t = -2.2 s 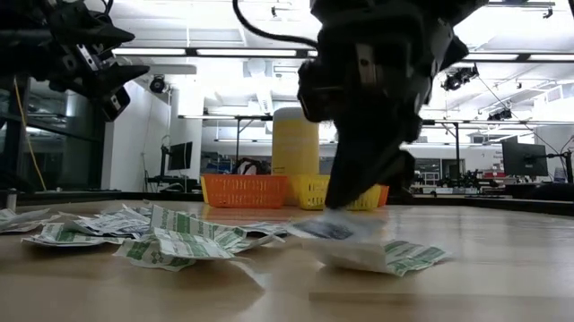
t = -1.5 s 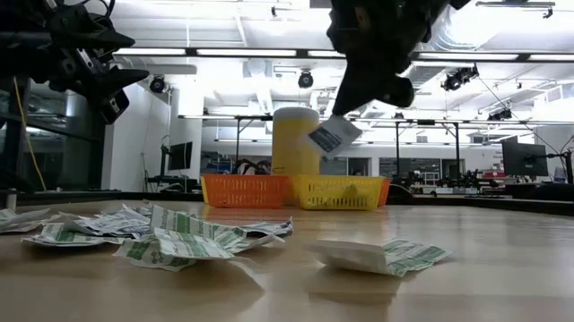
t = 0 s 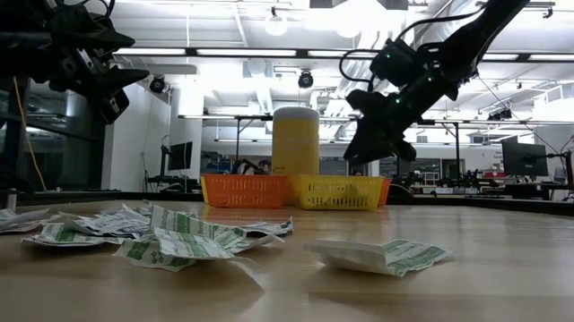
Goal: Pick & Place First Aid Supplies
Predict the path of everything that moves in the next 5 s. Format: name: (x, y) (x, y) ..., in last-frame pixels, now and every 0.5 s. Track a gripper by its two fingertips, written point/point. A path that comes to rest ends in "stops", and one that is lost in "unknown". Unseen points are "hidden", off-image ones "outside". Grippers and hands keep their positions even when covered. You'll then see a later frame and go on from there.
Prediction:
blue and white wipe packet: (265, 228) (265, 228) (265, 228) (265, 228) (265, 227) (265, 226) (264, 224) (264, 222) (288, 194) (334, 149) (339, 149)
robot's right gripper: (344, 159)/(351, 164) (340, 139)/(344, 154) (352, 111)/(335, 119) (324, 138)/(297, 138) (310, 190)/(273, 181) (325, 221)/(281, 212) (321, 247)/(294, 241) (307, 246)/(306, 246) (295, 199)/(295, 199) (351, 140)/(351, 140) (361, 148)/(361, 148)

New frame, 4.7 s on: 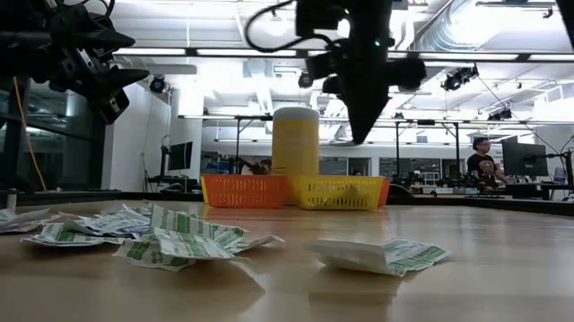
blue and white wipe packet: (345, 143) (335, 153) (323, 169) (321, 181) (320, 189) stops
robot's right gripper: (361, 142)/(361, 142) (350, 153)/(350, 153) (336, 168)/(336, 168) (337, 177)/(334, 176) (339, 160)/(337, 156) (362, 145)/(369, 153) (372, 137)/(394, 159) (379, 204)/(403, 222) (399, 263)/(426, 268) (427, 311)/(446, 306) (440, 308)/(443, 307)

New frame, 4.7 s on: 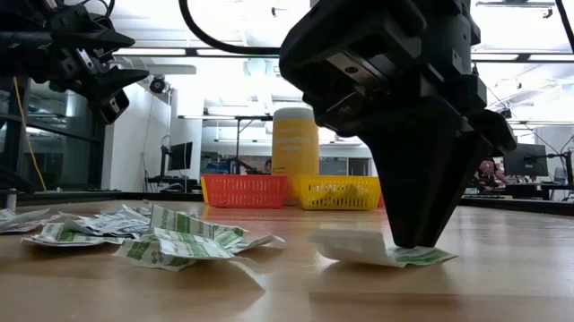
green and white bandage packet: (381, 250) (384, 250) (384, 241) (375, 196) (365, 152) (364, 133) (370, 140) (354, 165) hidden hidden hidden
robot's right gripper: (435, 310)/(447, 305) (441, 308)/(441, 307) (411, 249)/(411, 249) (379, 172)/(379, 172) (383, 115)/(383, 115) (378, 128)/(378, 128) (374, 135)/(374, 135) (357, 158)/(357, 158) (359, 170)/(359, 170) (367, 188)/(369, 188) (359, 166)/(371, 167)

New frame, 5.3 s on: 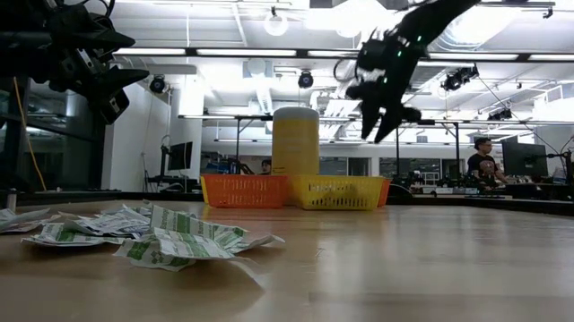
robot's right gripper: (364, 140)/(375, 144) (351, 85)/(359, 96) (317, 22)/(322, 42) outside (363, 7)/(318, 38) (366, 144)/(297, 128) (309, 223)/(265, 177) (260, 271)/(228, 198) (262, 281)/(225, 196) (244, 279)/(211, 200) (209, 313)/(183, 220)

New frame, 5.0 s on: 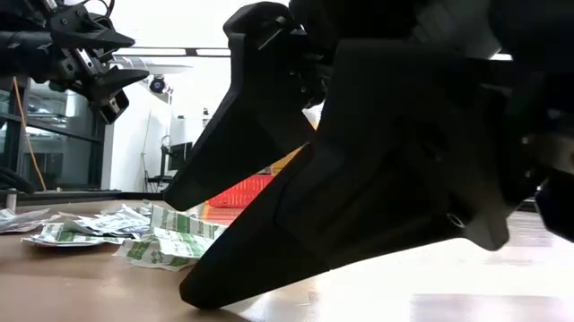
green and white bandage packet: (203, 250) (201, 247) (197, 244) (207, 210) (264, 127) (332, 97) (362, 121) (361, 134) (352, 147) (343, 163) (342, 171)
green and white bandage packet: (197, 228) (202, 228) (205, 229) (209, 235) (215, 239) stops
robot's right gripper: (209, 313)/(183, 220) (232, 297)/(218, 240) (225, 281)/(221, 259) (228, 270)/(228, 270) (262, 30)/(262, 30) (336, 64)/(336, 64) (370, 109)/(370, 109) (359, 119)/(359, 119) (352, 144)/(352, 144) (347, 154)/(347, 154) (346, 160)/(346, 160)

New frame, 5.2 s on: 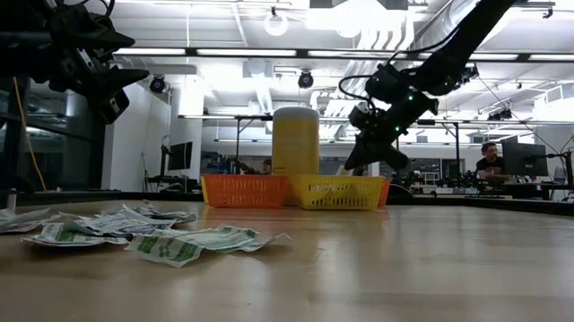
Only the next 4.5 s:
robot's right gripper: (346, 167)/(346, 167) (346, 171)/(345, 169) (344, 161)/(344, 155) (337, 137)/(342, 137) (320, 116)/(324, 125) (343, 113)/(342, 136) (397, 103)/(361, 111) (372, 87)/(338, 84) (322, 5)/(319, 55) (316, 4)/(327, 56)

